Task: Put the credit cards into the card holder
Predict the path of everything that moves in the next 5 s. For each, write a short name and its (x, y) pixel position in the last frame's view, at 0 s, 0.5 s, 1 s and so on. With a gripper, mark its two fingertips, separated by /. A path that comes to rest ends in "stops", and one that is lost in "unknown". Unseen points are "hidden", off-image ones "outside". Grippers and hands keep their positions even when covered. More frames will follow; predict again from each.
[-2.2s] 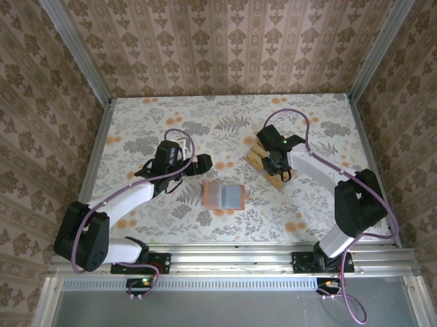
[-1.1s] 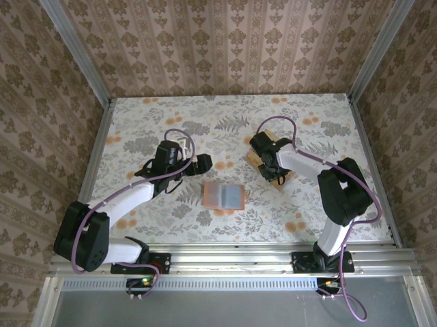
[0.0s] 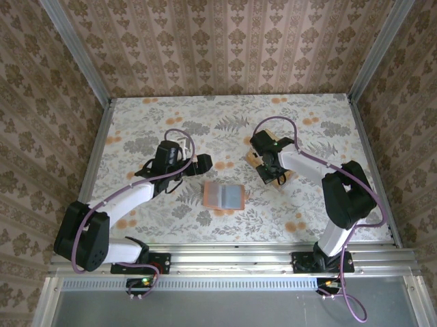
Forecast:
gold credit card: (274, 181) (272, 180) (268, 170) (253, 164) (239, 184) (232, 192) (235, 197) (235, 197) (235, 196) (238, 194) (230, 194)
robot's left gripper: (190, 163)/(209, 160) (191, 164)/(210, 161) (192, 158)/(211, 156) (185, 167)/(207, 168) (184, 177)/(207, 183) (184, 180)/(207, 186) (189, 180)/(212, 187) (191, 181)/(213, 190) (182, 189)/(204, 197) stops
robot's right gripper: (271, 176)/(272, 175) (270, 176)/(270, 176) (270, 169)/(270, 168) (255, 163)/(256, 162) (241, 182)/(242, 182) (234, 190)/(234, 190) (239, 194)/(239, 194) (239, 194)/(240, 194) (241, 194)/(241, 194) (240, 192)/(241, 192) (234, 190)/(235, 190)

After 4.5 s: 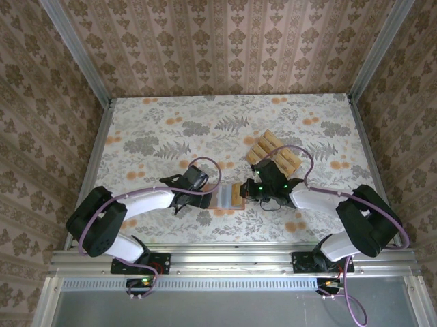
gold credit card: (238, 194) (230, 194) (229, 194) (230, 195) (230, 195) (230, 195) (233, 194) (238, 193) (237, 192) (233, 190) (230, 189)
robot's left gripper: (182, 191)/(204, 198) (182, 191)/(204, 198) (182, 191)/(205, 198) (187, 180)/(210, 187) (195, 183)/(217, 192) (192, 188)/(214, 196) (190, 190)/(212, 196) (189, 187)/(211, 194) (185, 193)/(207, 200) stops
robot's right gripper: (240, 192)/(241, 192) (234, 190)/(235, 190) (235, 193)/(236, 193) (236, 193)/(236, 193) (235, 193)/(236, 193) (236, 193)/(236, 193) (242, 191)/(242, 191) (244, 191)/(244, 191) (243, 191)/(244, 191) (237, 187)/(238, 187) (232, 188)/(233, 188)

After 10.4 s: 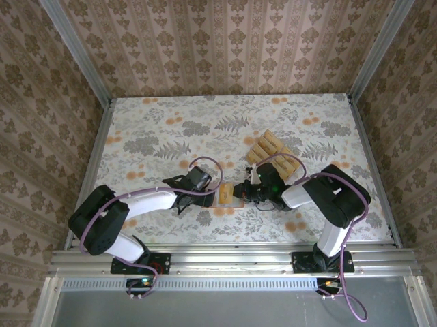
robot's right gripper: (231, 192)/(232, 193) (230, 192)/(231, 193) (231, 192)/(231, 193) (231, 194)/(232, 194) (230, 194)/(230, 194) (228, 193)/(229, 194) (226, 193)/(228, 194) (224, 189)/(233, 192) (225, 190)/(237, 192) (221, 191)/(232, 194) (224, 189)/(237, 190)

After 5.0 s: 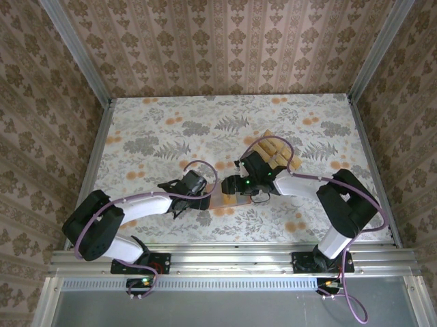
gold credit card: (229, 193) (229, 193) (229, 193) (228, 193) (225, 193) (225, 193) (224, 193) (220, 195) stops
robot's right gripper: (223, 189)/(237, 190) (235, 184)/(236, 184) (239, 190)/(239, 190) (237, 191)/(237, 191) (234, 192)/(234, 192) (234, 191)/(234, 191) (238, 190)/(239, 190) (230, 193)/(230, 193) (226, 194)/(227, 194) (226, 190)/(227, 190) (226, 194)/(226, 193)

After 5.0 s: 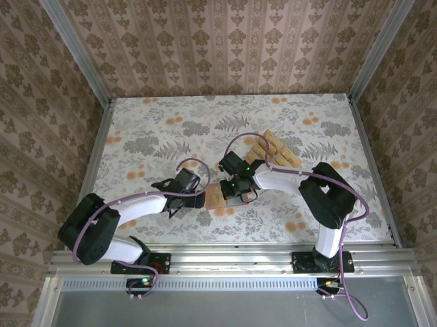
robot's left gripper: (176, 194)/(199, 197) (176, 194)/(199, 197) (176, 194)/(199, 197) (176, 194)/(199, 197) (172, 192)/(196, 193) (169, 196)/(192, 196) (169, 198)/(192, 198) (170, 198)/(193, 198) (170, 197)/(193, 198) (176, 188)/(200, 190) (186, 190)/(209, 195)
robot's right gripper: (226, 194)/(226, 193) (224, 196)/(225, 196) (221, 196)/(222, 196) (220, 197)/(221, 196) (221, 194)/(221, 194) (221, 195)/(221, 195) (220, 198)/(220, 198) (219, 198)/(220, 198) (218, 193)/(219, 193) (230, 186)/(238, 185) (227, 187)/(234, 187)

